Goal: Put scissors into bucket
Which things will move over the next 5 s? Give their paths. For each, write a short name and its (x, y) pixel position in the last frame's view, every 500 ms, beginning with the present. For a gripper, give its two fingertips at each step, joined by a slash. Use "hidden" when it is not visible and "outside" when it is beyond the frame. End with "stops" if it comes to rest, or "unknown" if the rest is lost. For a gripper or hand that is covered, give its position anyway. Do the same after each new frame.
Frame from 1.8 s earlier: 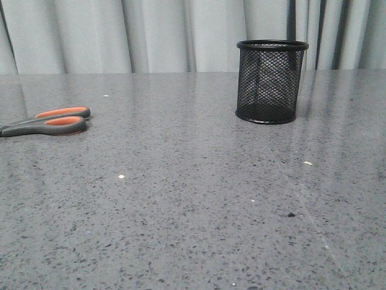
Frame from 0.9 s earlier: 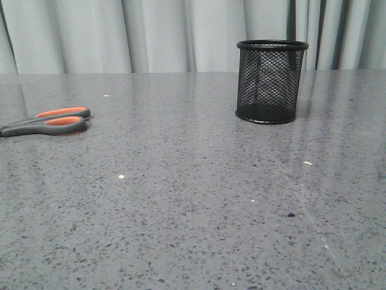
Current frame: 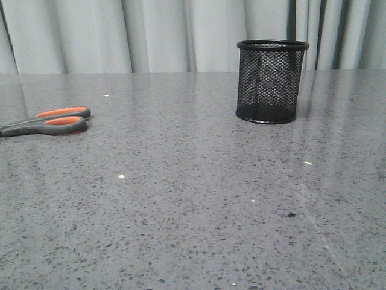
robot's left gripper: outside outside outside outside outside/(10, 126) (7, 116)/(22, 132) (17, 126)/(18, 144) (19, 139)/(18, 155) (26, 150)/(25, 166) (42, 150)/(44, 164) (29, 150)/(42, 161)

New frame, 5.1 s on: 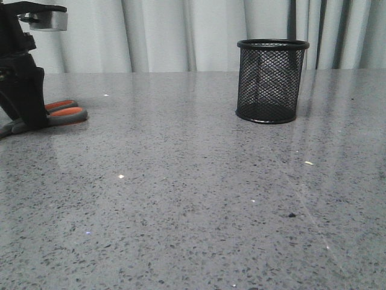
grey and orange scissors: (23, 123) (23, 123) (23, 122) (31, 81) (38, 40) (45, 8) hidden hidden hidden hidden hidden
robot's left gripper: (27, 150)/(43, 160) (23, 150)/(45, 157) (23, 151)/(44, 157) (40, 153)/(49, 156) (50, 136)/(59, 138) (86, 18)/(93, 20) outside outside outside outside outside

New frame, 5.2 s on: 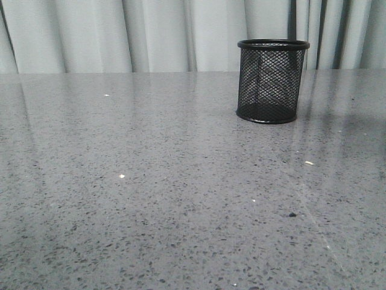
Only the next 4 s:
robot's right gripper: outside outside (365, 17)/(369, 19) (350, 19)/(364, 24) outside outside outside stops

